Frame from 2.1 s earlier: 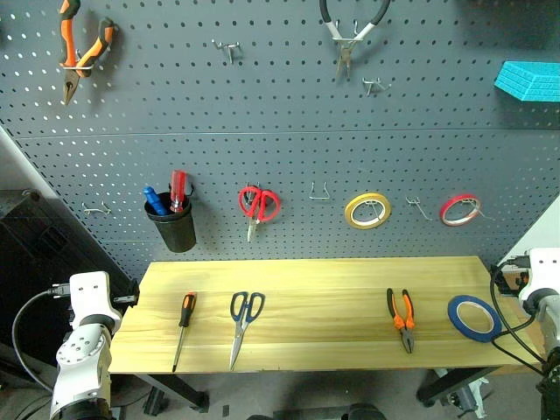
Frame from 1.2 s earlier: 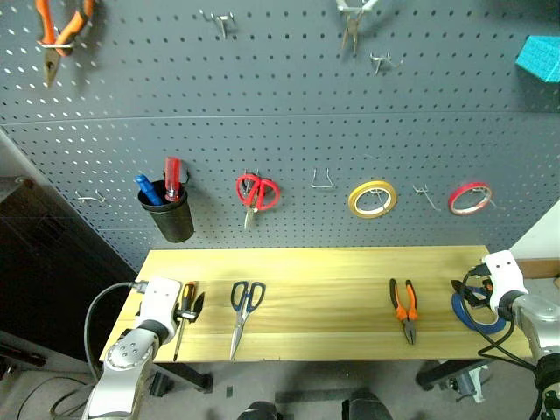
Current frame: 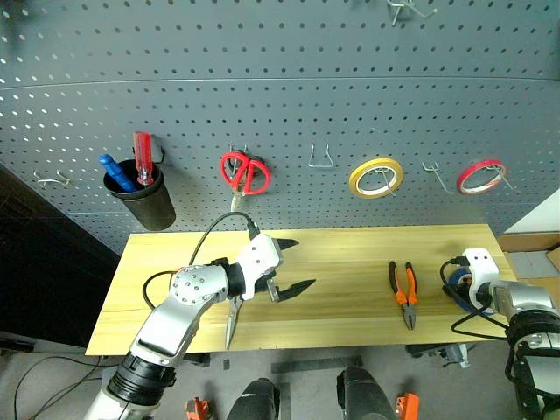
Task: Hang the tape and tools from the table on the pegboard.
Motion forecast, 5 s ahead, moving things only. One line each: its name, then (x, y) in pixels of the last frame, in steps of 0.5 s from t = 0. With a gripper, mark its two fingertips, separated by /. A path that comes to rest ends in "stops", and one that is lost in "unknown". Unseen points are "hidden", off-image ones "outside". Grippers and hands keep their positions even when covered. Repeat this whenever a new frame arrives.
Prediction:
blue tape roll: (473, 291) (473, 290) (456, 222) (437, 186) (424, 185) (422, 182) (415, 179) (412, 180) (415, 181) stops
orange and black pliers: (405, 294) (408, 295) (404, 290) (403, 290) (401, 289) (397, 287) (393, 286) (390, 285) (348, 228) (289, 143) (277, 108)
left gripper: (299, 242)/(316, 280) (289, 254)/(304, 292) (289, 257)/(305, 297) (295, 250)/(310, 292) (281, 260)/(292, 302) (280, 269)/(287, 311) (280, 271)/(287, 314) (272, 271)/(282, 313) (242, 256)/(263, 288) (210, 232)/(242, 254) (215, 218)/(247, 241)
right gripper: (444, 288)/(468, 281) (452, 291)/(464, 288) (423, 236)/(435, 231) (408, 202)/(421, 197) (409, 246)/(440, 245) (390, 264)/(419, 264) (379, 269)/(404, 266) (379, 277)/(397, 274) (336, 231)/(357, 224) (273, 155)/(305, 139) (262, 121)/(296, 102)

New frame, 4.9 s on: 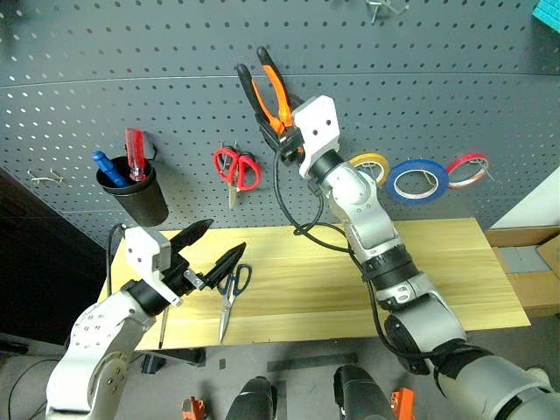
orange and black pliers: (274, 103) (289, 128) (300, 136) (310, 139) stops
blue-handled scissors: (230, 298) (228, 298) (228, 298) (228, 297) (226, 295) (223, 292) (220, 288) (220, 271) (222, 237) (224, 204) (228, 192)
left gripper: (213, 220)/(246, 242) (219, 213)/(250, 237) (209, 251)/(243, 267) (198, 299)/(234, 303) (204, 310)/(234, 313) (207, 303)/(228, 305) (211, 295)/(222, 297) (211, 280)/(221, 282) (212, 249)/(222, 252) (214, 218)/(224, 221) (195, 230)/(210, 231)
right gripper: (258, 116)/(293, 98) (277, 137)/(305, 118) (287, 197)/(311, 171) (295, 260)/(314, 229) (295, 278)/(311, 245) (296, 281)/(312, 248) (296, 284)/(313, 251) (294, 281)/(311, 247) (291, 275)/(307, 238) (287, 270)/(303, 228) (280, 268)/(297, 228)

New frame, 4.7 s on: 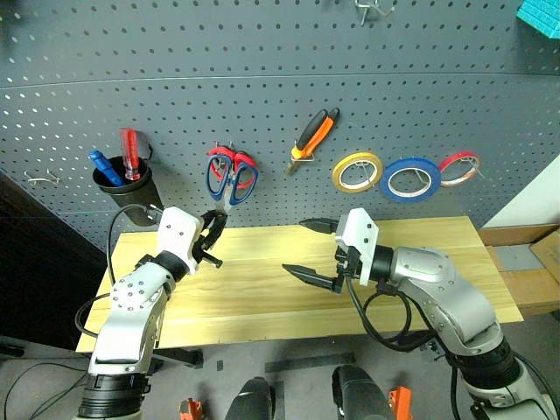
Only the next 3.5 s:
blue tape roll: (410, 180) (412, 180) (413, 180) (414, 173) (412, 168) (409, 171) (410, 177) (411, 184)
orange and black pliers: (312, 140) (314, 139) (315, 138) (313, 130) (308, 125) (307, 128) (312, 134) (317, 141)
blue-handled scissors: (226, 197) (229, 189) (232, 181) (228, 173) (223, 170) (223, 171) (229, 175) (236, 179)
black and orange screwdriver: (163, 304) (163, 303) (163, 302) (160, 299) (158, 305) (150, 285) (126, 210) (103, 136)
left gripper: (216, 211)/(226, 214) (181, 242)/(200, 243) (147, 274)/(174, 271) (141, 282)/(169, 281) (150, 283)/(170, 283) (146, 263)/(159, 263) (117, 187)/(133, 187) (88, 111)/(107, 110)
right gripper: (282, 265)/(298, 223) (279, 271)/(295, 231) (276, 276)/(293, 238) (276, 278)/(293, 242) (280, 276)/(295, 239) (281, 268)/(295, 228) (280, 258)/(293, 215) (279, 247)/(291, 201)

